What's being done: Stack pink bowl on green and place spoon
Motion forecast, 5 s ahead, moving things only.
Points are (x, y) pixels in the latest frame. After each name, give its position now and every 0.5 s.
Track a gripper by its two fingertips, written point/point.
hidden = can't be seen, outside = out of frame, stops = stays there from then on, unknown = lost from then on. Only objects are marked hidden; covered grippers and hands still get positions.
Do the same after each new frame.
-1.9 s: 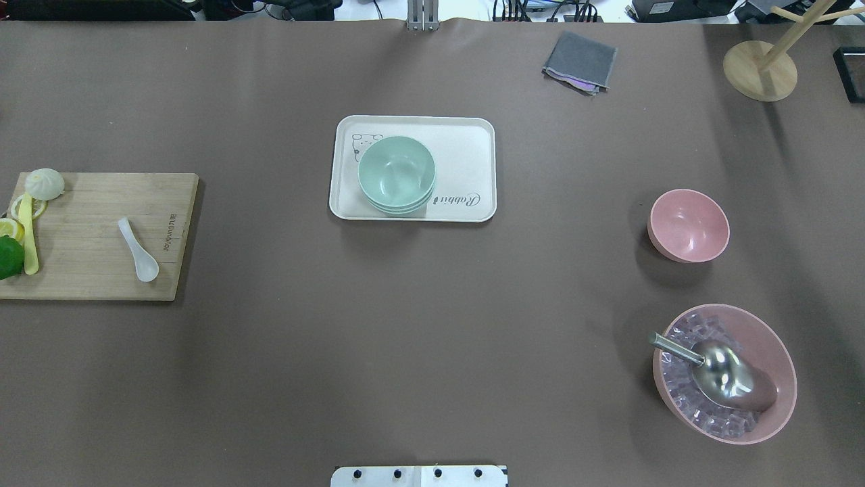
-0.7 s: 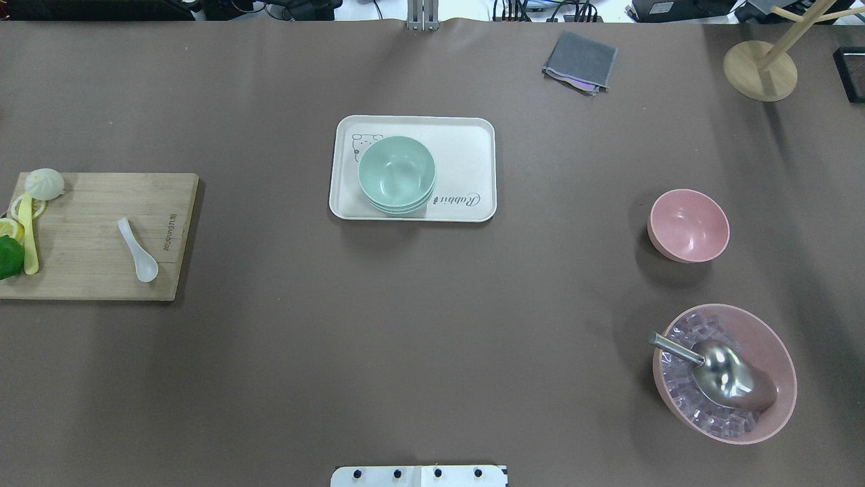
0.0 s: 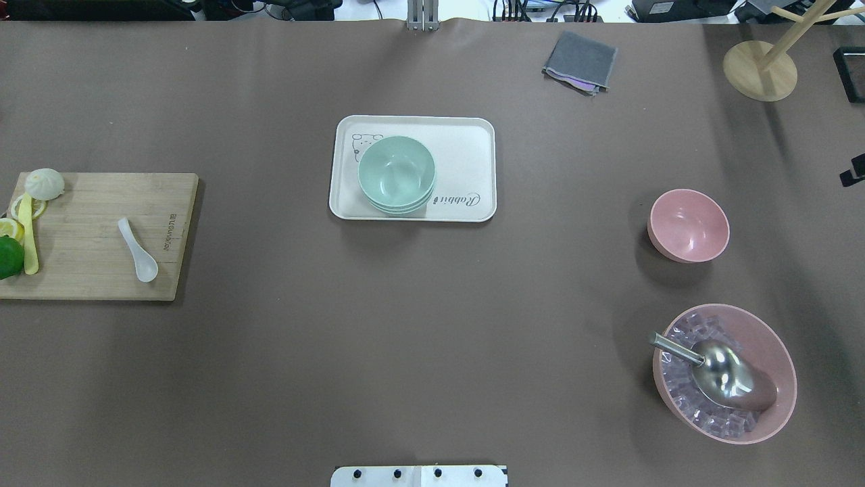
small pink bowl: (688, 226) (688, 226) (688, 226) (675, 217) (623, 184) (572, 151) (506, 148) (437, 153) (390, 155) (389, 152) (394, 165)
robot's left gripper: outside outside outside outside outside (0, 187)/(59, 172) (76, 211)/(129, 197) (102, 227)/(151, 215) (104, 229)/(152, 216) (103, 231)/(151, 218) (105, 236)/(150, 224)
robot's right gripper: (801, 190)/(851, 190) (744, 203)/(792, 206) (714, 209)/(762, 213) (701, 226)/(739, 228) (700, 225)/(702, 225) (613, 167)/(615, 168) (513, 162)/(515, 164) (440, 177)/(442, 178) (428, 177)/(430, 178) (427, 173)/(429, 174) (419, 169)/(434, 177)

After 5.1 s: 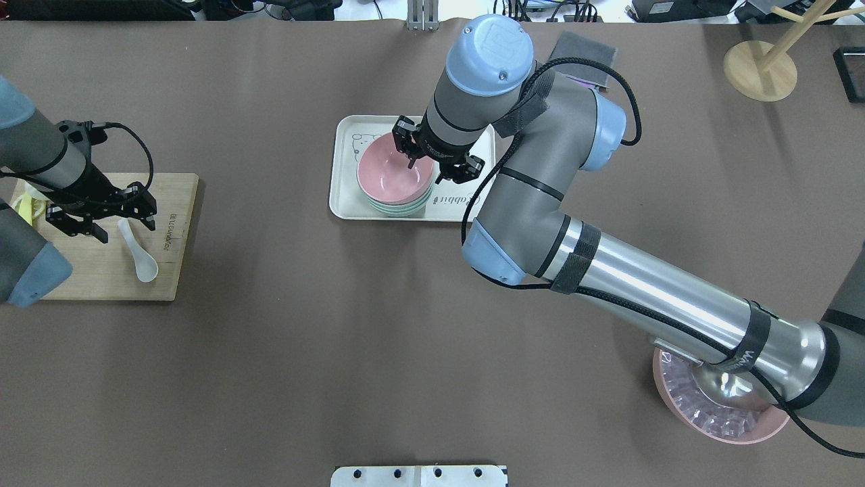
white soup spoon: (139, 253) (140, 254) (199, 229) (292, 188) (363, 151) (377, 160) (383, 166) stops
robot's left gripper: (107, 238)/(151, 226) (127, 245)/(151, 238) (161, 231)/(164, 230) (277, 182)/(281, 181) (359, 134)/(362, 132) (376, 128)/(390, 118) (293, 159)/(335, 130) (142, 181)/(192, 167) outside/(26, 208) outside outside
robot's right gripper: (416, 166)/(437, 178) (404, 152)/(451, 178) (419, 149)/(466, 176) (532, 143)/(580, 165) (646, 164)/(696, 178) (663, 171)/(713, 182) (673, 169)/(724, 180) (756, 169)/(808, 171) (847, 168)/outside outside outside

